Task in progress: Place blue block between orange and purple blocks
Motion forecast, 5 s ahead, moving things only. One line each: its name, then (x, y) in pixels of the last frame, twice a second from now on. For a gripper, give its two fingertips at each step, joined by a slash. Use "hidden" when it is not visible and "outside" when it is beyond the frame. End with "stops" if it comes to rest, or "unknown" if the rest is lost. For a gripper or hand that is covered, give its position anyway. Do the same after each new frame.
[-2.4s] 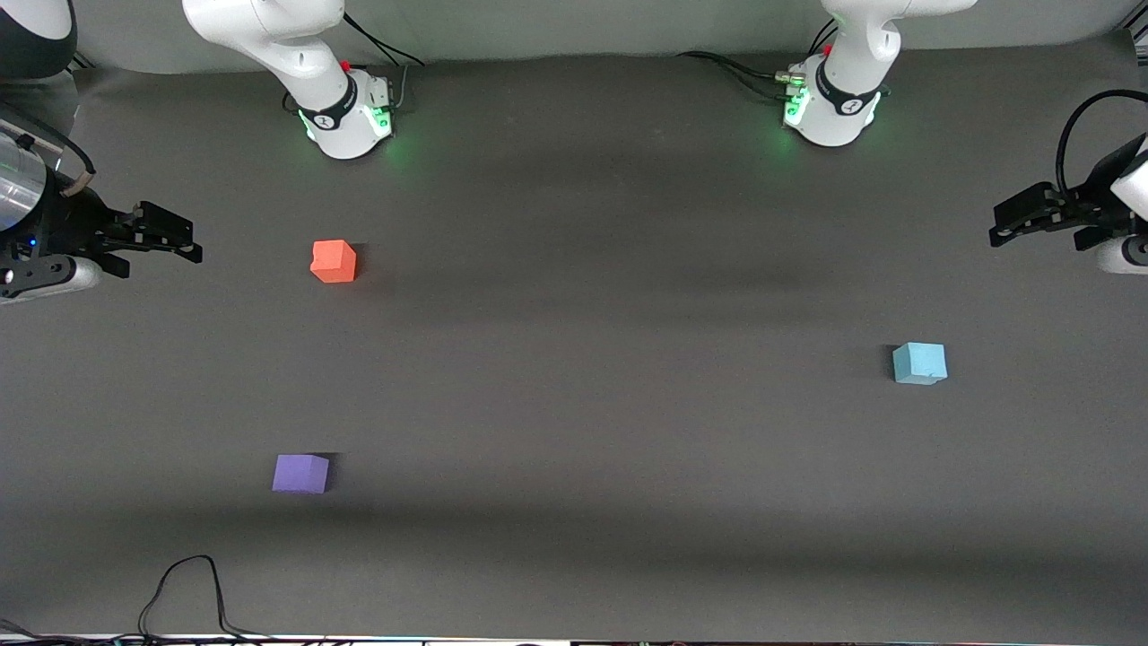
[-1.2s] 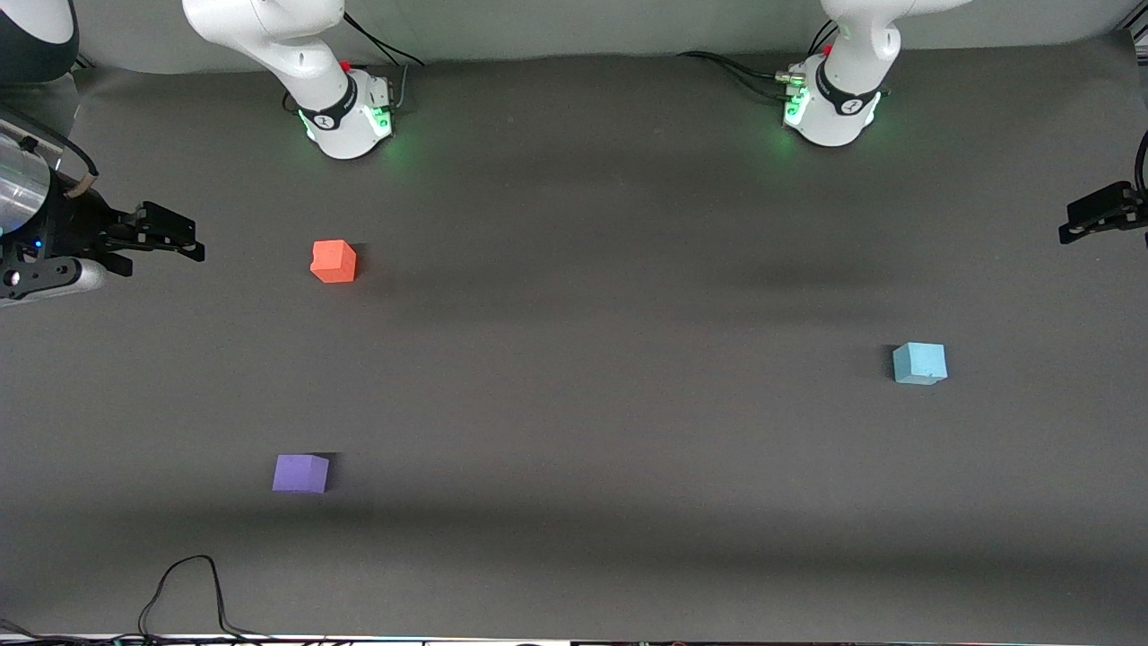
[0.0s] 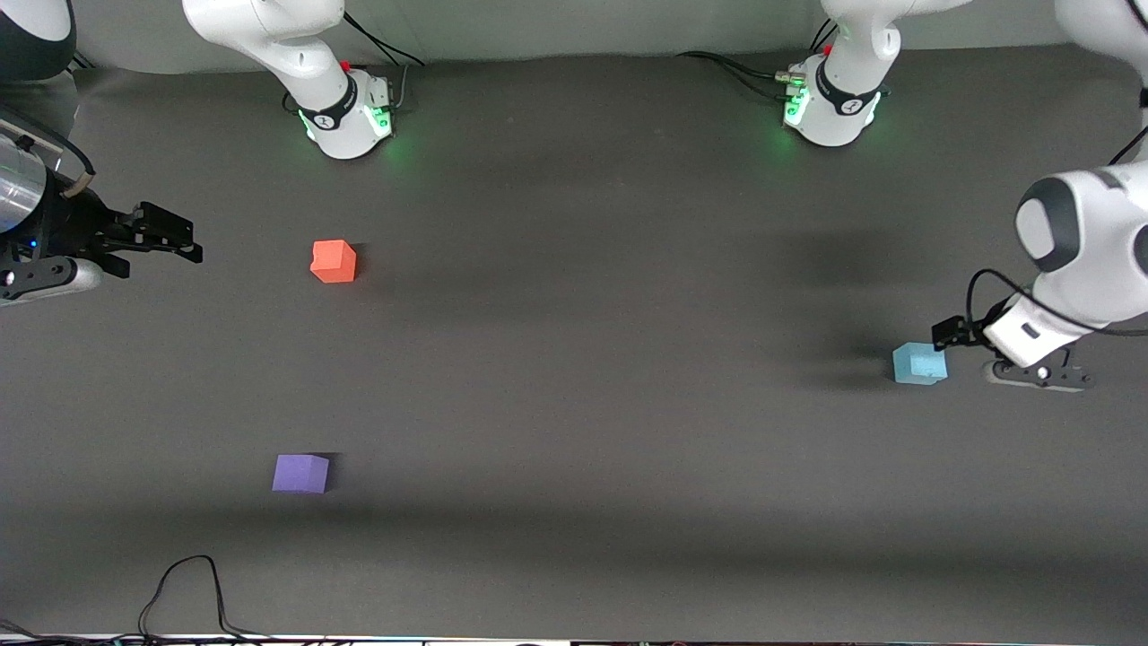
light blue block: (920, 362) (920, 362) (920, 362) (942, 360) (966, 358) (980, 358) (981, 359) (983, 361) (983, 361) (939, 353) (885, 350)
robot's left gripper: (942, 347)/(999, 353) (916, 375)/(969, 381) (900, 370)/(950, 376) (906, 368)/(937, 372) (938, 362)/(972, 366) (971, 366)/(1008, 370) (974, 366)/(1011, 370) (970, 366)/(1007, 371) (969, 366)/(1007, 371) (933, 362)/(970, 364) (866, 359)/(903, 358)
robot's right gripper: (132, 271)/(199, 257) (120, 273)/(187, 260) (124, 276)/(191, 263) (125, 277)/(191, 264) (133, 282)/(198, 269) (133, 283)/(199, 270) (133, 283)/(199, 271) (134, 283)/(199, 271) (140, 288)/(205, 275) (147, 295)/(212, 281) (152, 307)/(216, 294)

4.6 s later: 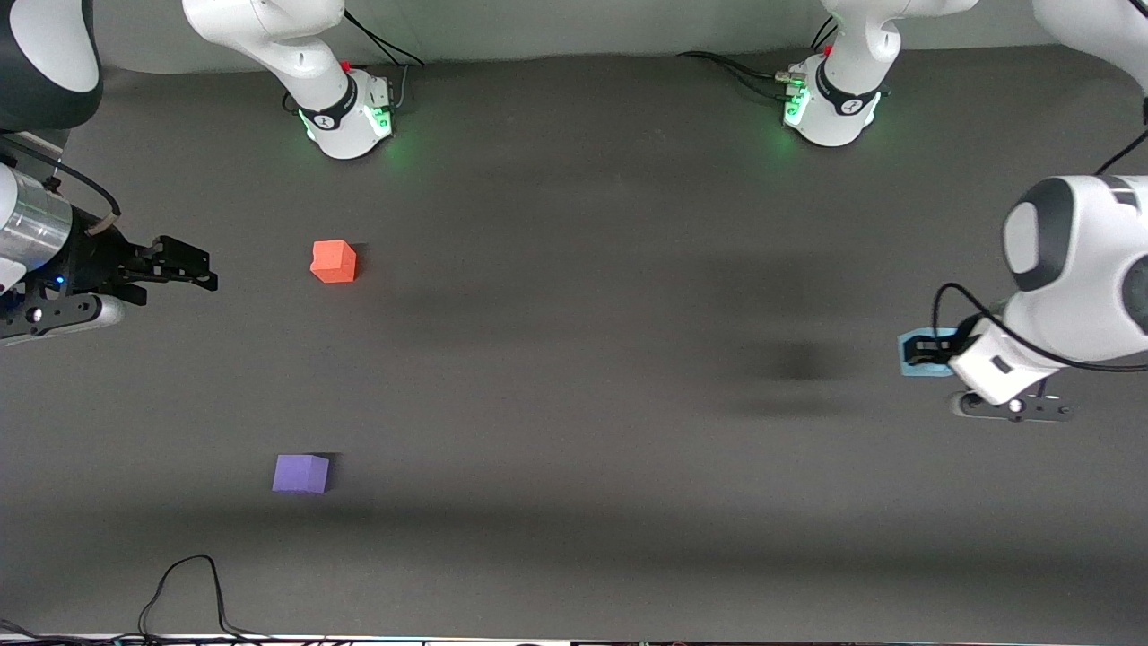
light blue block: (929, 352) (879, 350) hidden hidden hidden hidden hidden (554, 330) stops
robot's left gripper: (918, 360)/(955, 362) (863, 359)/(900, 358) (730, 352)/(766, 345) (602, 353)/(636, 344) (550, 353)/(580, 347) (540, 336)/(568, 333) (538, 349)/(586, 342) (668, 343)/(733, 335) (925, 307)/(997, 308) (1019, 282)/(1099, 286) (1013, 288)/(1094, 292)
robot's right gripper: (148, 297)/(213, 284) (152, 307)/(217, 294) (149, 309)/(214, 295) (150, 309)/(215, 295) (156, 310)/(219, 295) (162, 314)/(225, 299) (164, 314)/(226, 300) (164, 315)/(227, 300) (200, 311)/(263, 293) (374, 263)/(437, 249) (501, 263)/(560, 258)

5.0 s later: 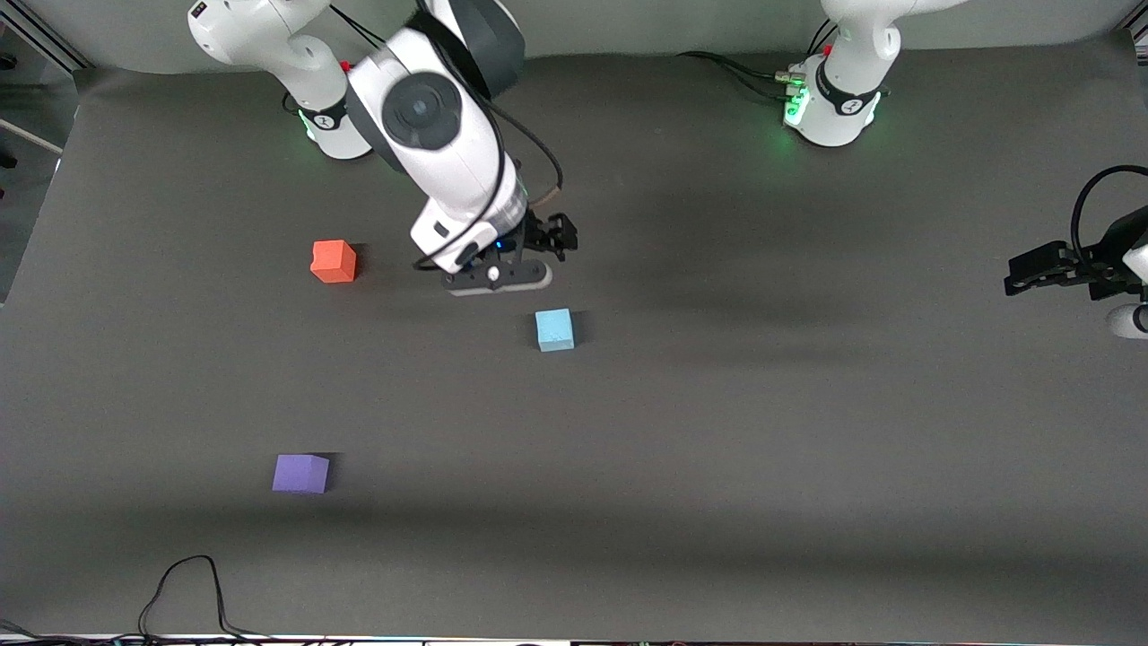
light blue block: (554, 330) (554, 330) (554, 330) (554, 330) (549, 325) (524, 297) (443, 262) (277, 265) (213, 282) (241, 317) (276, 339)
robot's left gripper: (1013, 288)/(1094, 292) (1017, 290)/(1097, 294) (1019, 288)/(1101, 292) (1018, 278)/(1102, 284) (1015, 271)/(1099, 277) (1009, 271)/(1092, 277) (993, 266)/(1076, 272) stops
robot's right gripper: (500, 261)/(559, 255) (525, 305)/(577, 301) (529, 327)/(576, 320) (531, 336)/(577, 330) (541, 339)/(569, 335) (525, 316)/(556, 313) (429, 263)/(468, 256) (251, 275)/(289, 263) (175, 289)/(209, 279) (227, 331)/(258, 325) (256, 346)/(285, 341)

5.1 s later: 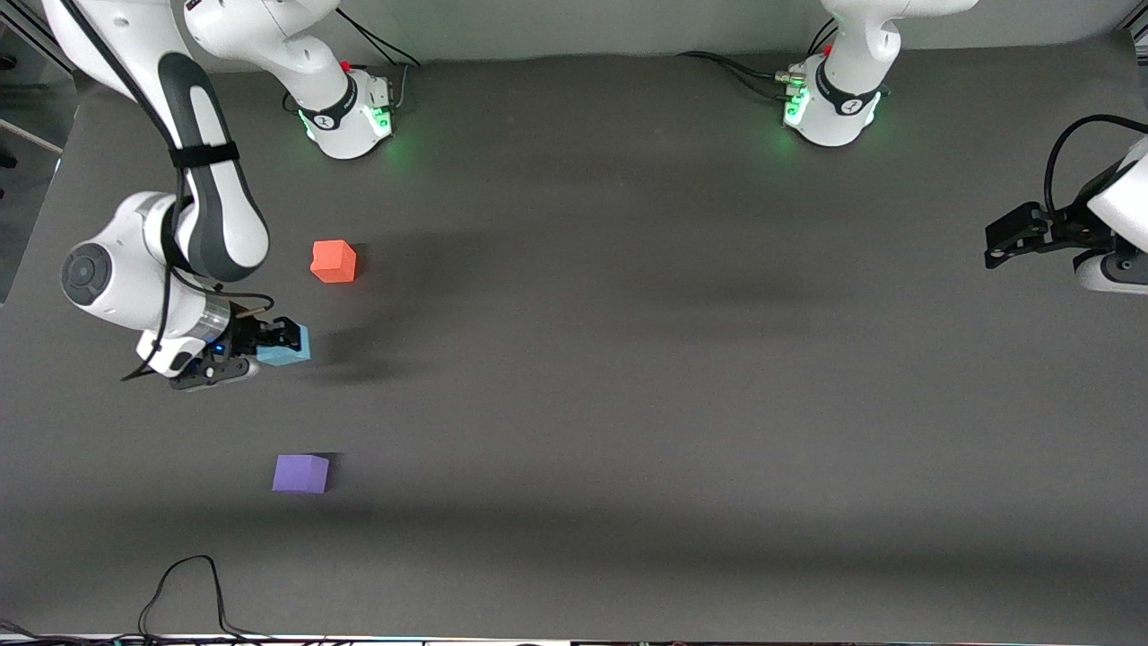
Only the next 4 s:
light blue block: (283, 343) (302, 356) (311, 360) stops
robot's right gripper: (269, 352)/(297, 346) (291, 368)/(317, 361) (303, 369)/(329, 363) (295, 376)/(336, 366) (248, 365)/(295, 351) (175, 317)/(231, 293) (150, 299)/(210, 272) (153, 275)/(215, 251) (164, 254)/(227, 235)

